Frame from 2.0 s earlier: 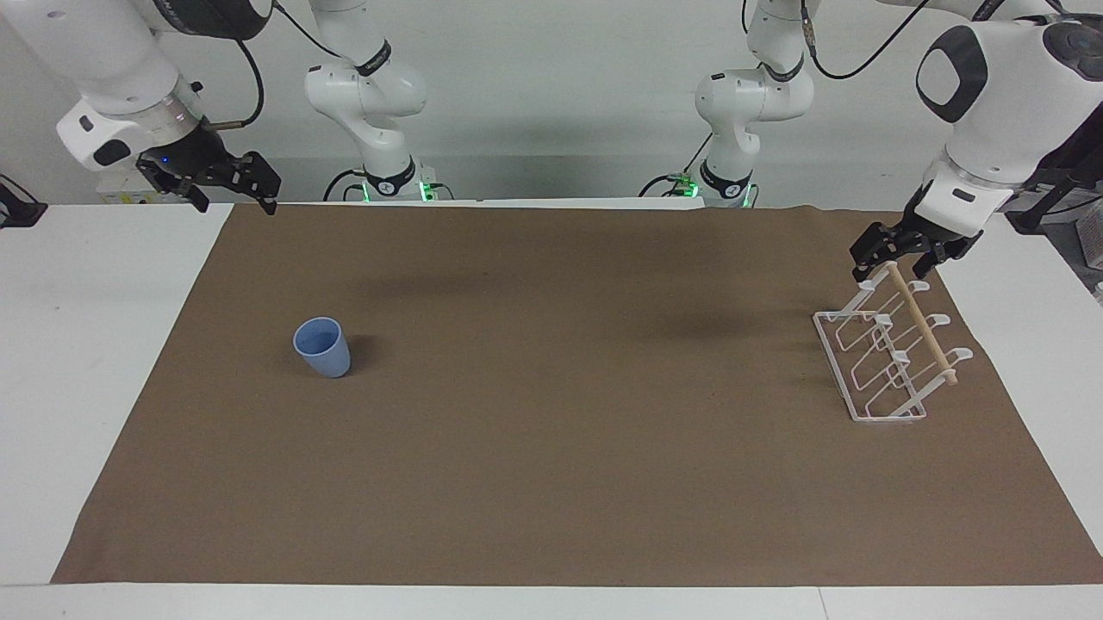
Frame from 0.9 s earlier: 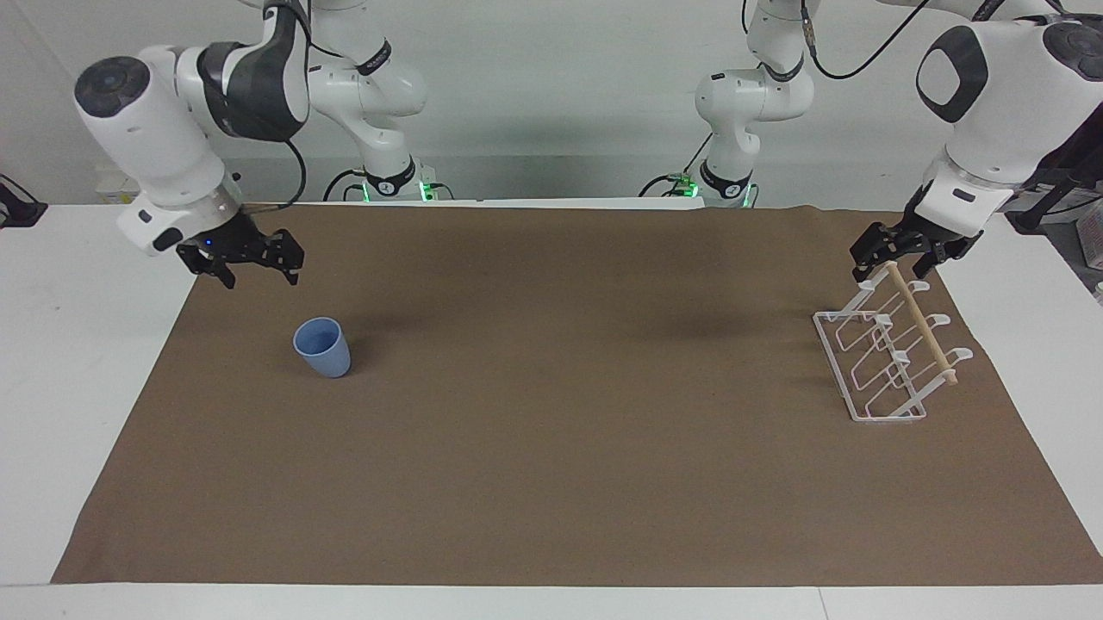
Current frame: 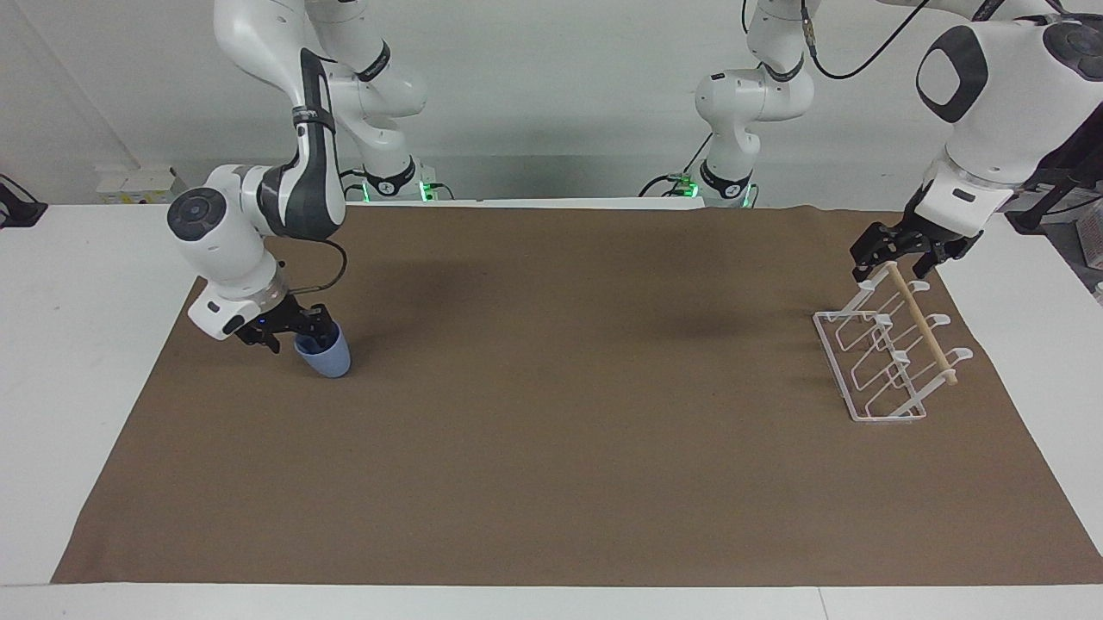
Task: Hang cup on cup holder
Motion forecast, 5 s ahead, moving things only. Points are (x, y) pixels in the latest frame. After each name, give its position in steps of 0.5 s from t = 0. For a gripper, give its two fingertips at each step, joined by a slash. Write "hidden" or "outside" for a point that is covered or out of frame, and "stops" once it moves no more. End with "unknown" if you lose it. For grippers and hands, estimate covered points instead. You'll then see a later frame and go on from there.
blue cup: (322, 348) (322, 348) (343, 329) (442, 277) (522, 247) (545, 243) (571, 246) (582, 246) (576, 255) (581, 246) (581, 246)
robot's left gripper: (861, 276)/(918, 272) (861, 276)/(918, 272) (861, 276)/(918, 272) (861, 276)/(917, 272) (843, 279)/(890, 267) (755, 275)/(776, 246) (658, 273)/(658, 235) (617, 278)/(605, 235) (608, 288)/(593, 245) (588, 285)/(577, 242) (583, 282)/(575, 248)
robot's right gripper: (279, 349)/(322, 343) (300, 354)/(310, 352) (319, 338)/(322, 337) (424, 290)/(426, 289) (504, 258)/(505, 257) (526, 252)/(527, 251) (552, 254)/(554, 253) (565, 253)/(567, 252) (558, 261)/(560, 260) (564, 255)/(566, 254) (564, 254)/(566, 253)

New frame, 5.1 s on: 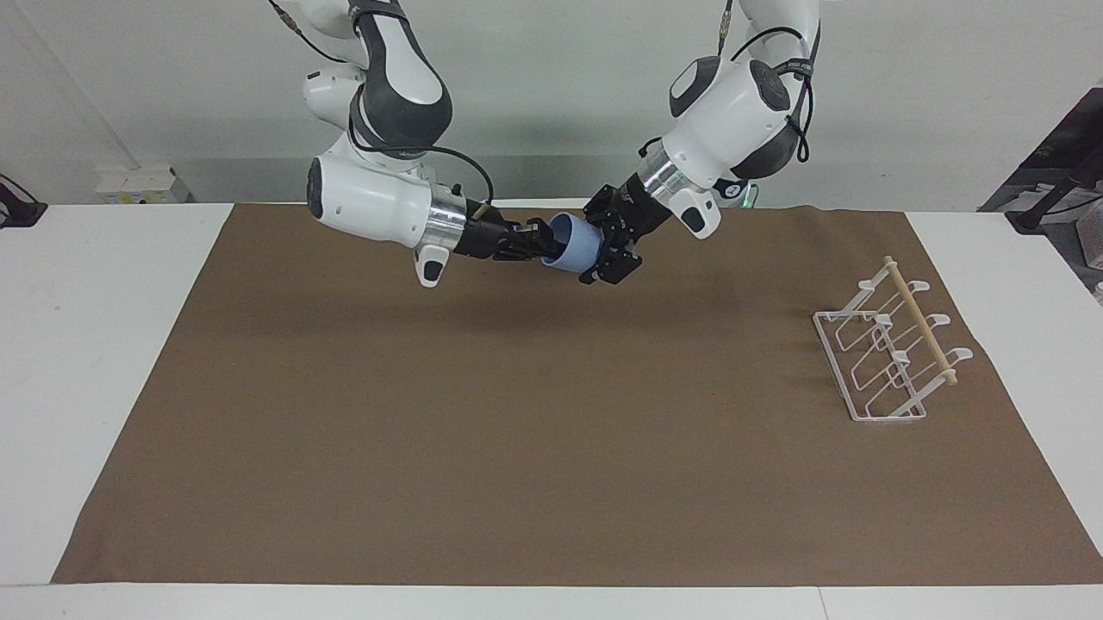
blue cup: (581, 246) (597, 246) (686, 278) (829, 290) (913, 317) (923, 341) (926, 348) (920, 353) (910, 362) (884, 373) (879, 370)
robot's left gripper: (584, 281)/(576, 247) (603, 281)/(594, 246) (699, 306)/(686, 273) (857, 309)/(837, 278) (951, 332)/(930, 299) (957, 359)/(942, 323) (963, 362)/(948, 326) (947, 376)/(935, 339) (944, 379)/(933, 343) (945, 384)/(931, 337) (964, 376)/(949, 324)
robot's right gripper: (564, 254)/(567, 252) (514, 269)/(545, 255) (316, 287)/(369, 284) (214, 210)/(277, 214) (224, 211)/(287, 215) stops

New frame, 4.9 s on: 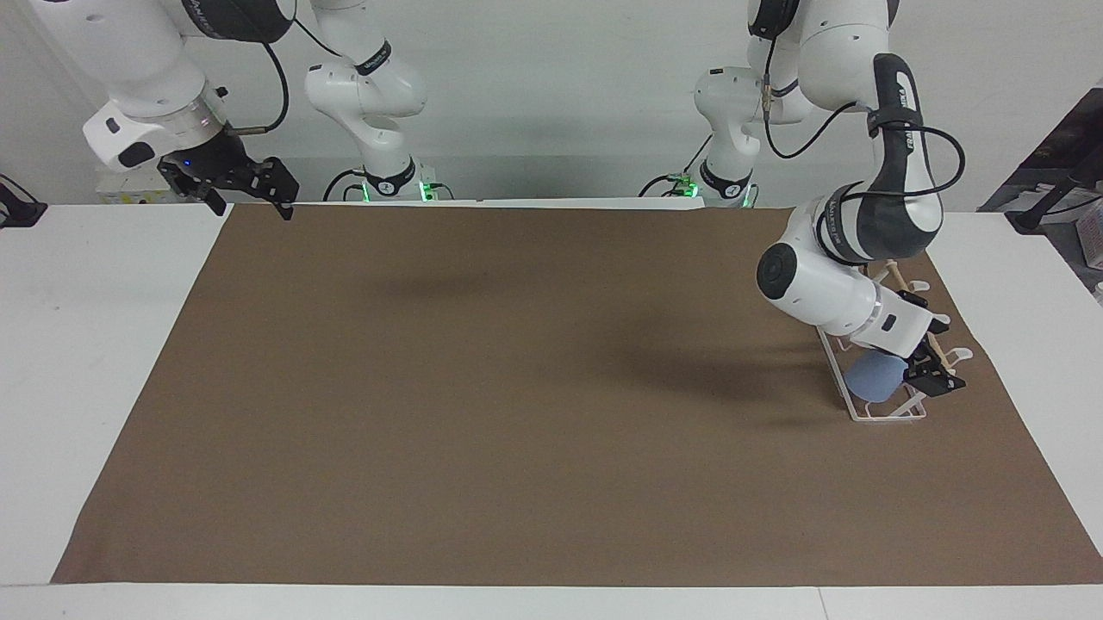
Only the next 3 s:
robot's left gripper: (960, 382)/(945, 331) (936, 366)/(929, 313) (873, 353)/(880, 303) (851, 305)/(886, 271) (837, 277)/(891, 267) (857, 261)/(916, 258) (867, 266)/(926, 262)

